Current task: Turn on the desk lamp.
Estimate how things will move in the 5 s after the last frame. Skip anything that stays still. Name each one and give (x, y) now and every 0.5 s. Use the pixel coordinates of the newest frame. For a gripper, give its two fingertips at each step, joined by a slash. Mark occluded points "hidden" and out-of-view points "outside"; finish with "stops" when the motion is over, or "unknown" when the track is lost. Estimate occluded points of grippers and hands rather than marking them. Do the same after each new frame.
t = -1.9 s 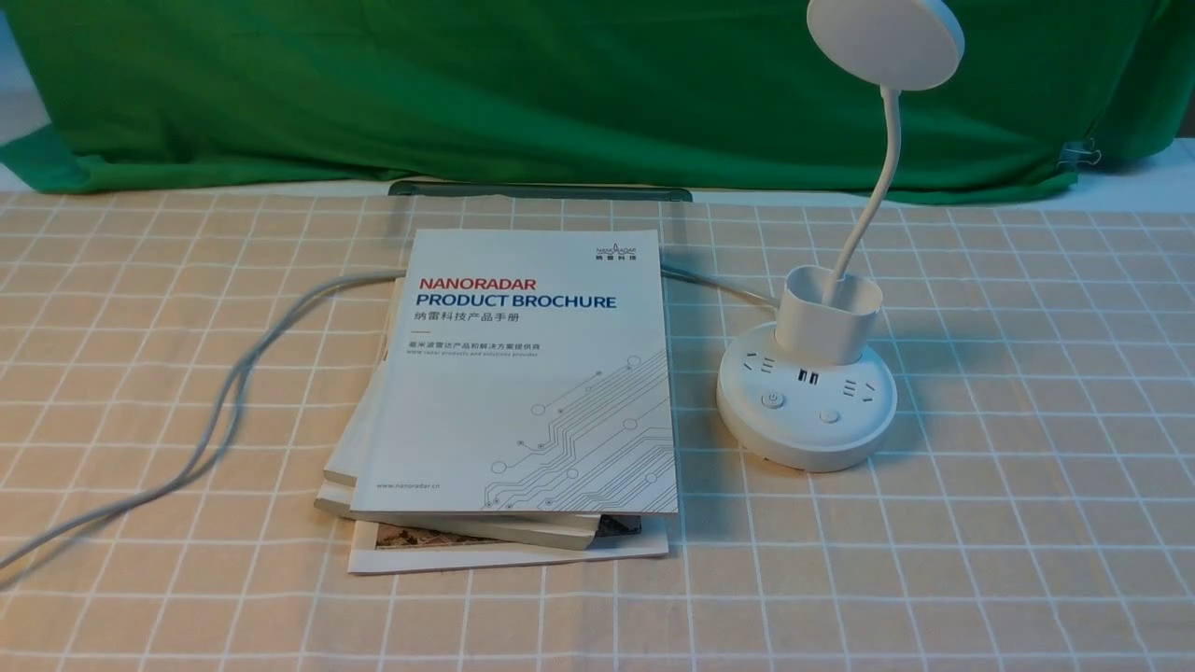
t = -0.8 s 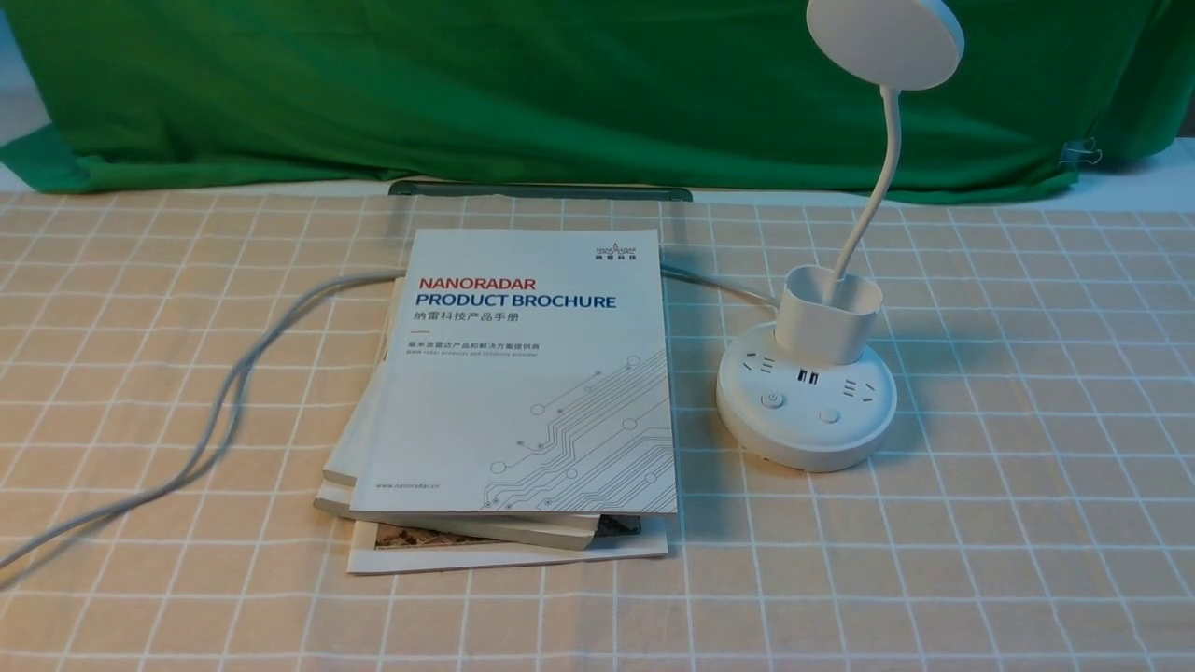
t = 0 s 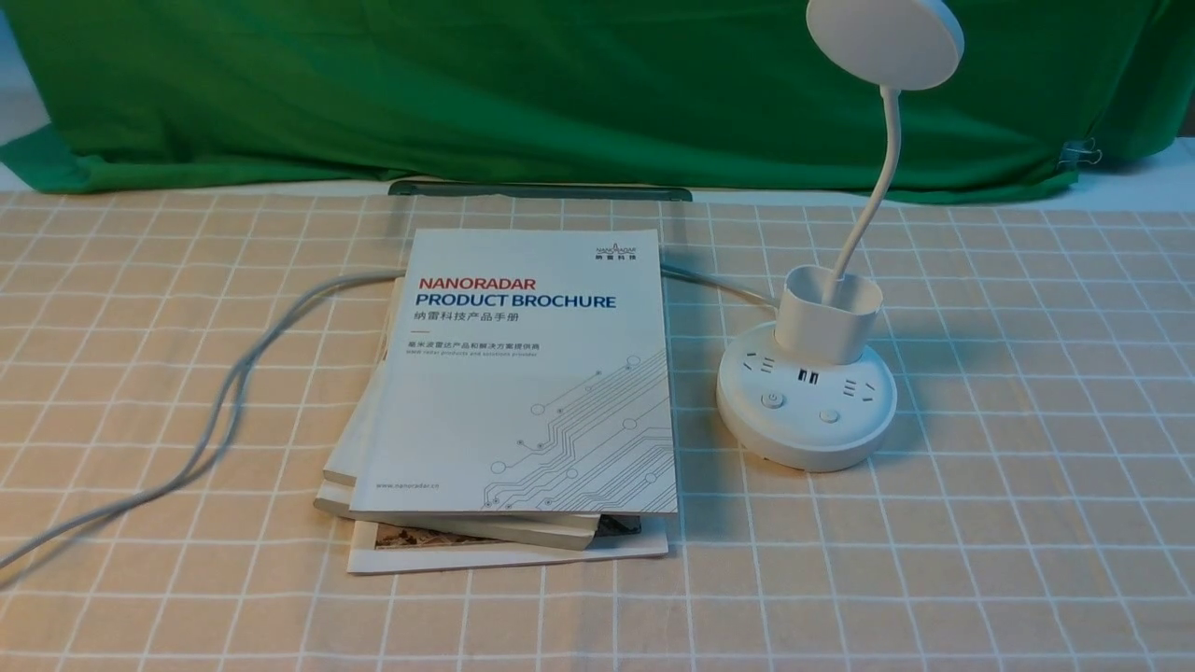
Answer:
robot's right gripper: outside outside (949, 341)/(953, 339) (865, 405)/(868, 403) (835, 397)/(838, 395) (827, 401)/(830, 399) (821, 397)/(824, 395) (826, 394)/(830, 392) (840, 394)/(843, 392) (841, 407)/(844, 405) (839, 414)/(842, 412)

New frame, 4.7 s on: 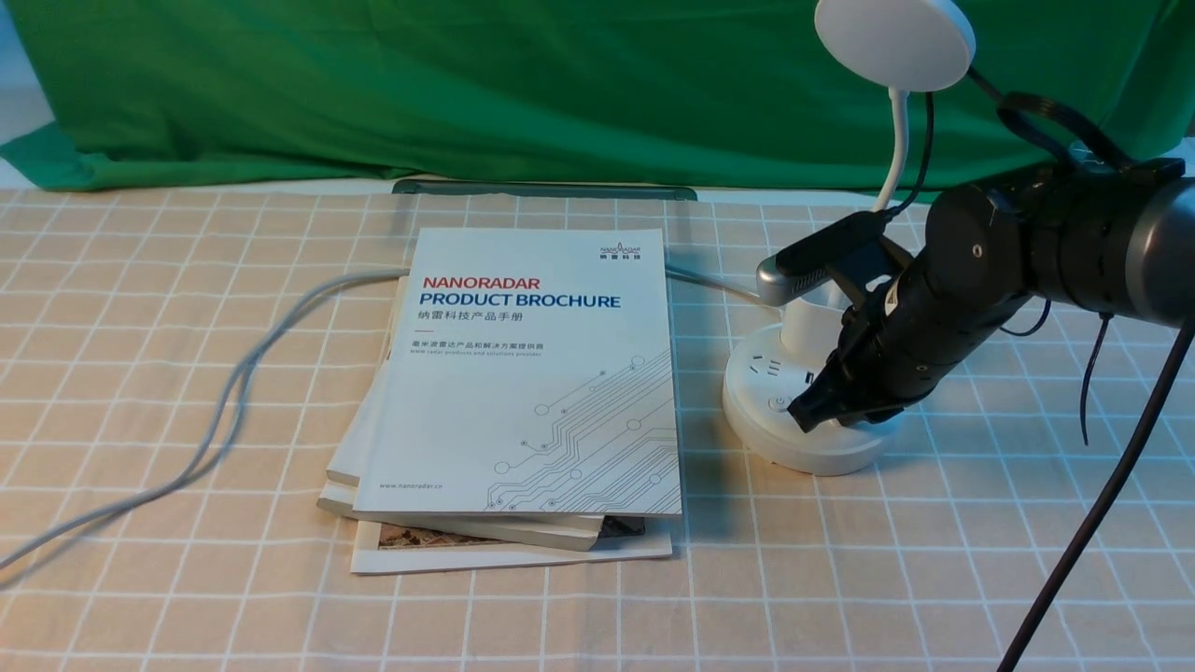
robot's right gripper: (841, 408)/(844, 406) (834, 417)/(837, 415) (889, 366)/(894, 364) (1170, 314)/(1178, 310) outside outside outside outside stops

